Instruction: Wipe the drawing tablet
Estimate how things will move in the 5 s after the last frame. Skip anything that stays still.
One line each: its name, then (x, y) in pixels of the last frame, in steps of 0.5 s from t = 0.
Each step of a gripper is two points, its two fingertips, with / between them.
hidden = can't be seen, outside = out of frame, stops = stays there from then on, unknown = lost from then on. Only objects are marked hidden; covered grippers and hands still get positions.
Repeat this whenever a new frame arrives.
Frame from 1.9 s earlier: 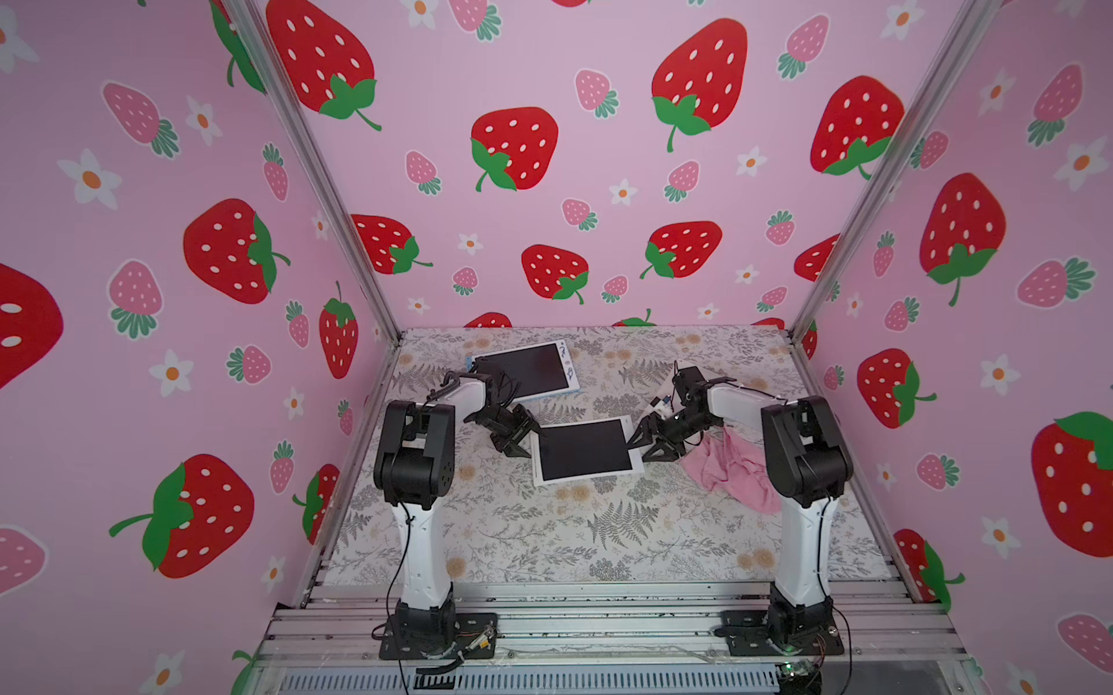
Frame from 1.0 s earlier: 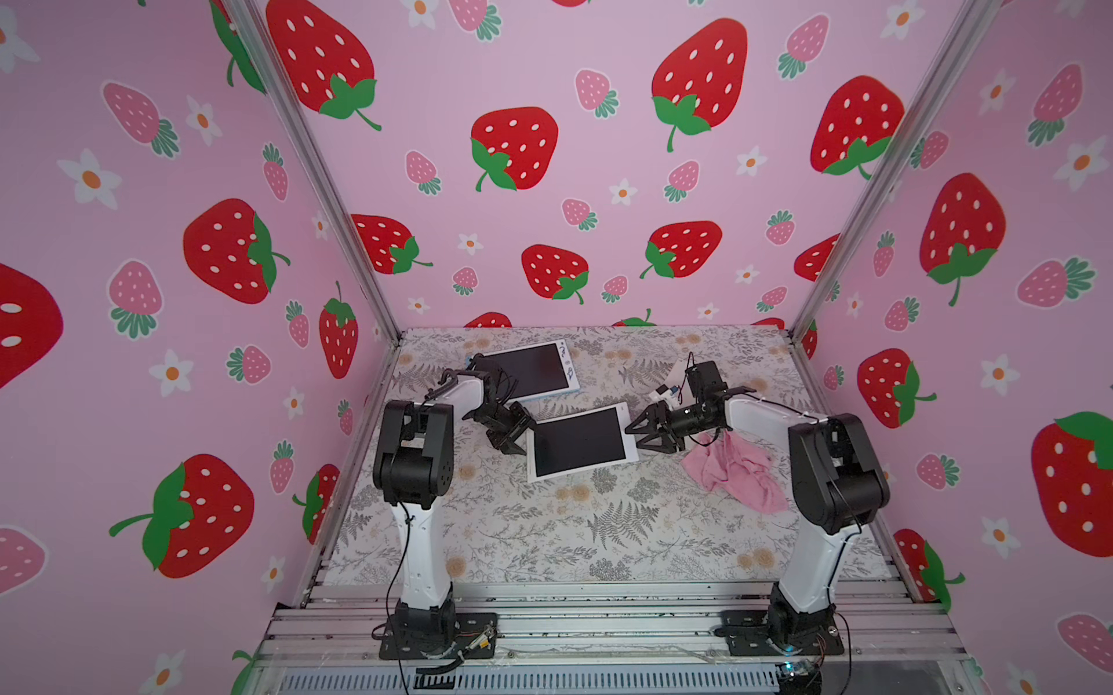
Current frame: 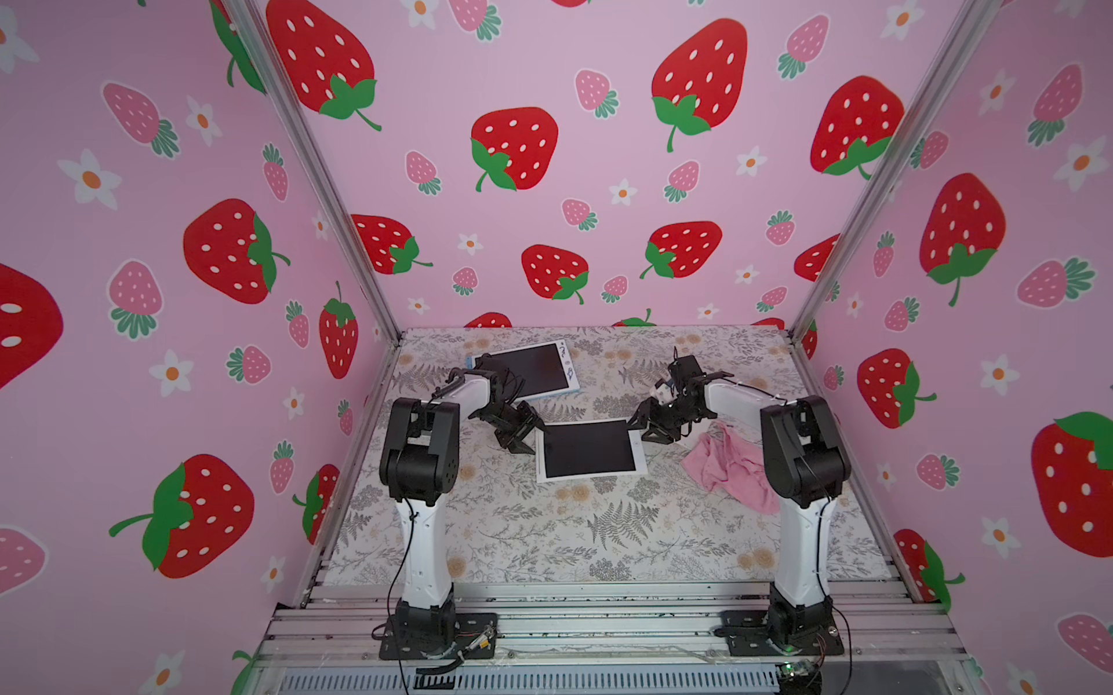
left gripper: (534, 452)/(544, 427) (537, 452)/(549, 427) (542, 450)/(554, 427) (543, 450)/(555, 427) (546, 450)/(558, 427) (546, 448)/(560, 427) (546, 448)/(562, 427) (545, 449)/(568, 432) stops
right gripper: (628, 426)/(642, 440) (632, 430)/(645, 445) (641, 432)/(656, 447) (642, 433)/(654, 448) (631, 427)/(645, 441) (649, 433)/(668, 445) (645, 443)/(659, 466) (640, 442)/(656, 464) (635, 434)/(653, 456) (637, 429)/(655, 448) (643, 425)/(662, 441)

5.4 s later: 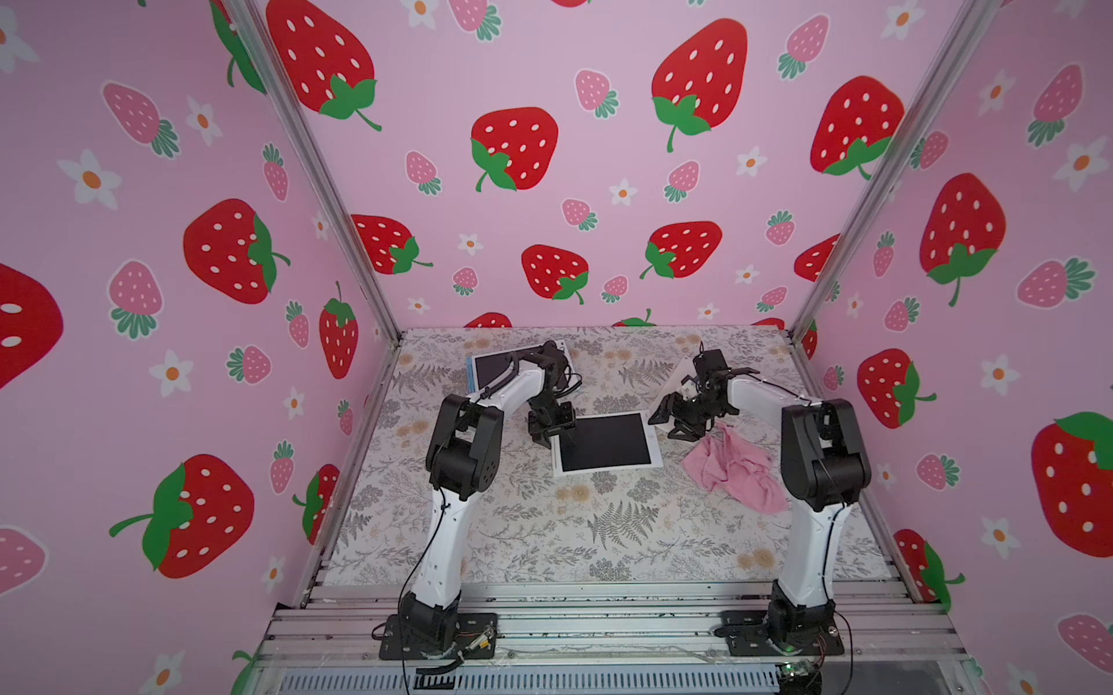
white-framed drawing tablet: (605, 441) (608, 430) (609, 416) (600, 395) (589, 397) (577, 387) (565, 365) (565, 351) (583, 360) (596, 432) (603, 466)
left gripper: (548, 447)/(574, 427) (553, 444)/(573, 423) (551, 433)/(568, 411) (525, 394)/(545, 371) (534, 395)/(551, 379) (535, 390)/(549, 376) (525, 374)/(537, 356) (536, 381)/(550, 342) (556, 387)/(553, 344) (524, 446)/(541, 416) (511, 476)/(537, 452)
right gripper: (649, 422)/(668, 436) (645, 408)/(656, 420) (640, 394)/(645, 406) (628, 386)/(635, 401) (601, 404)/(605, 425) (607, 397)/(615, 422) (640, 368)/(654, 396) (603, 361)/(610, 386) (598, 367)/(614, 389) (621, 427)/(635, 436) (633, 457)/(661, 469)

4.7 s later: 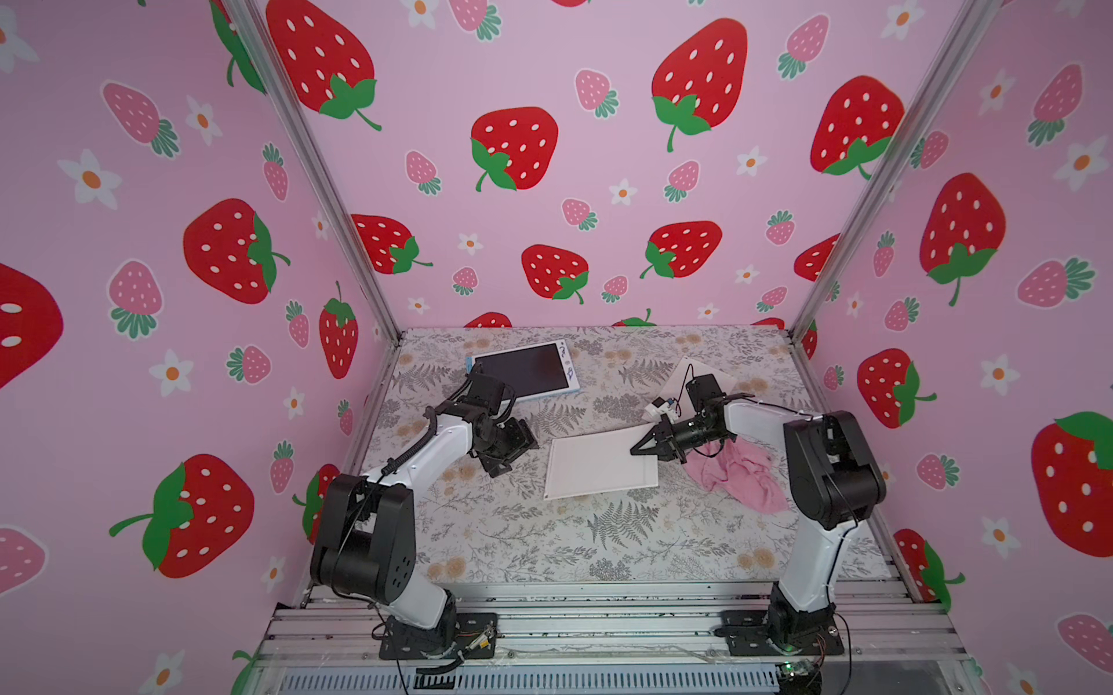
pink cloth: (734, 469) (734, 469) (734, 469) (724, 467) (674, 456) (651, 453) (630, 451) (621, 457) (629, 470) (643, 477) (614, 475)
left gripper: (511, 469)/(536, 445) (514, 475)/(540, 452) (519, 472)/(547, 453) (526, 467)/(551, 451) (536, 460)/(556, 452) (537, 464)/(556, 456) stops
right gripper: (630, 452)/(643, 455) (657, 452)/(675, 466) (706, 445)/(708, 463) (707, 453)/(721, 469) (670, 449)/(677, 462) (642, 446)/(644, 462) (621, 443)/(623, 460) (614, 447)/(617, 464) (622, 461)/(624, 480) (637, 468)/(638, 486) (609, 469)/(617, 482)

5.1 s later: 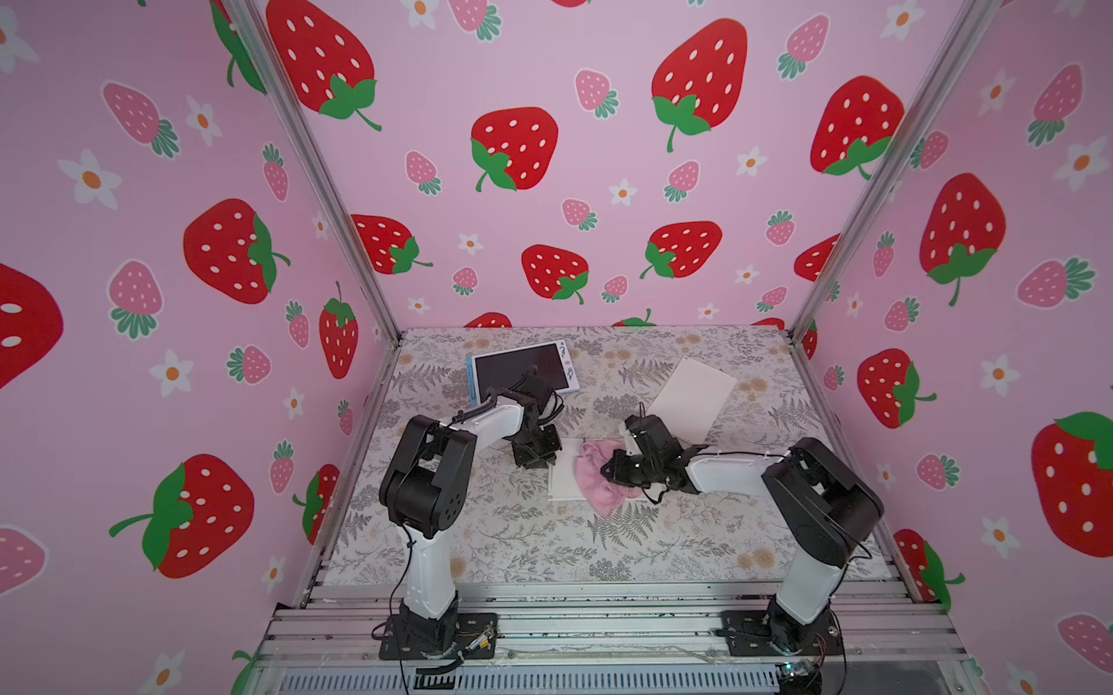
pink cloth: (605, 474) (586, 458) (573, 449) (584, 471) (624, 478) (681, 481) (732, 492) stops
left gripper: (543, 467)/(556, 459) (543, 467)/(556, 459) (543, 467)/(555, 459) (543, 467)/(555, 459) (543, 467)/(556, 459) (543, 467)/(558, 458) (538, 464)/(558, 450) (510, 443)/(531, 424) (459, 431)/(473, 401) (457, 405)/(468, 374) (459, 399)/(469, 369)
right gripper: (602, 469)/(610, 481) (579, 448)/(583, 463) (563, 436)/(565, 453) (576, 464)/(584, 477) (616, 469)/(624, 483) (671, 466)/(679, 482) (711, 462)/(727, 481) (675, 445)/(692, 460) (595, 386)/(616, 400) (583, 358)/(600, 377) (565, 356)/(580, 376)

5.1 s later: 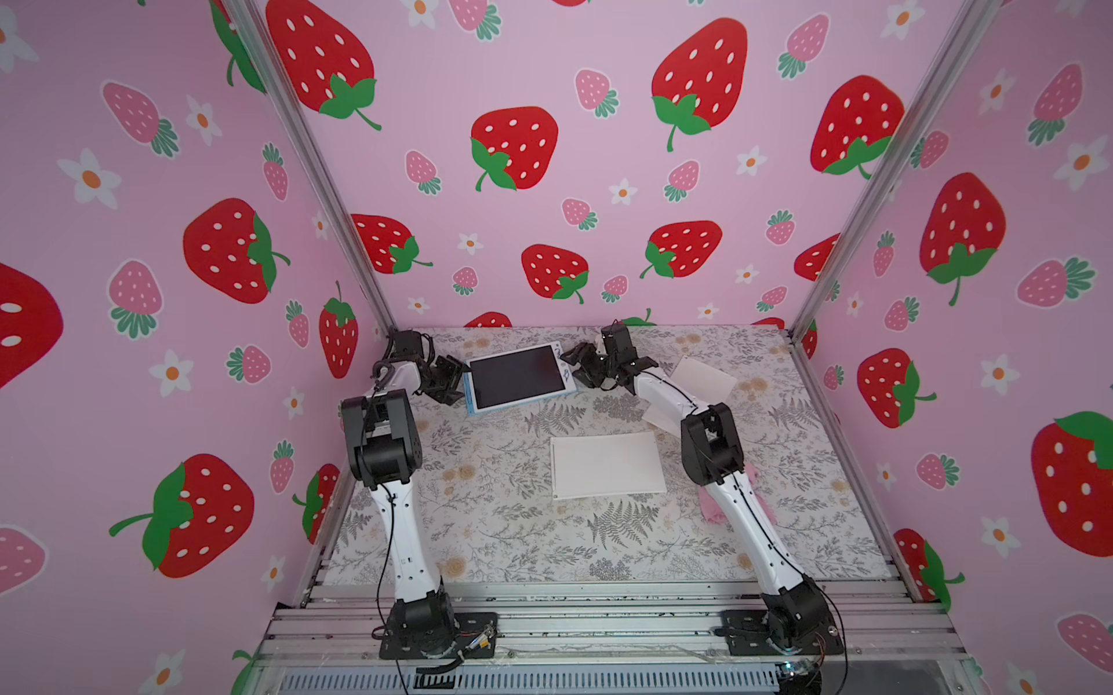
white-framed drawing tablet: (607, 466) (607, 466) (607, 466) (607, 466) (607, 461) (607, 456) (607, 452) (602, 434) (593, 403) stops
blue-edged drawing tablet: (518, 377) (498, 414) (478, 452) (473, 480) (474, 480) (475, 480) (475, 480) (475, 480) (475, 480) (482, 481) (489, 483)
left gripper: (459, 398)/(470, 368) (438, 430)/(454, 400) (418, 462)/(439, 433) (407, 492)/(435, 457) (407, 492)/(435, 457) (407, 492)/(435, 457) (407, 492)/(435, 457) (407, 492)/(435, 457) (407, 492)/(437, 457) (415, 488)/(444, 454) (423, 484)/(451, 451)
right gripper: (562, 356)/(576, 375) (548, 394)/(559, 417) (534, 432)/(542, 459) (534, 460)/(543, 493) (552, 470)/(569, 491) (577, 488)/(602, 500) (581, 507)/(614, 513) (593, 471)/(621, 480) (586, 426)/(614, 436) (567, 441)/(588, 457) (548, 457)/(562, 479)

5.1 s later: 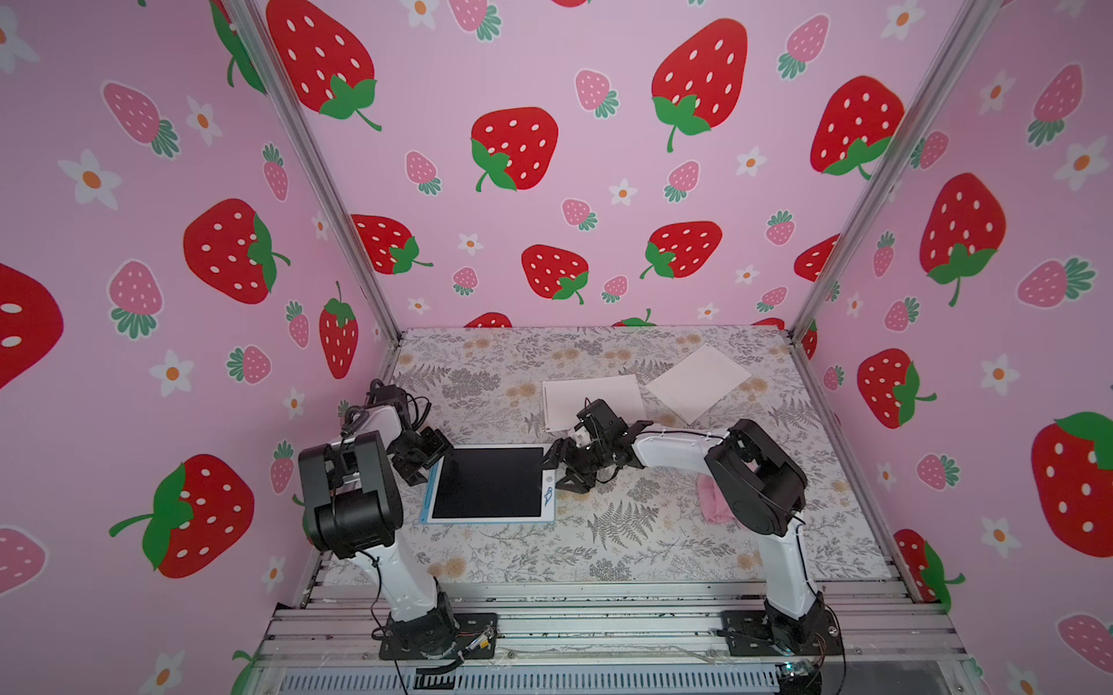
blue-edged drawing tablet: (490, 483) (514, 482) (538, 480) (548, 480) (548, 480) (548, 480) (548, 480) (552, 479) stops
pink cloth: (732, 490) (732, 490) (732, 490) (689, 478) (616, 458) (582, 455) (556, 457) (575, 451) (593, 445) (616, 439) (602, 447)
left gripper: (424, 483)/(452, 450) (450, 487)/(479, 455) (475, 490)/(506, 460) (481, 495)/(508, 470) (474, 501)/(495, 484) (475, 499)/(492, 484) (476, 495)/(492, 481) (482, 492)/(498, 479) (487, 489)/(503, 476) stops
right gripper: (544, 460)/(556, 483) (612, 467)/(630, 490) (679, 473)/(704, 498) (669, 469)/(689, 491) (607, 456)/(613, 474) (575, 457)/(580, 475) (550, 462)/(556, 480) (569, 453)/(575, 471) (588, 445)/(593, 462) (610, 437)/(613, 454) (596, 445)/(602, 462)

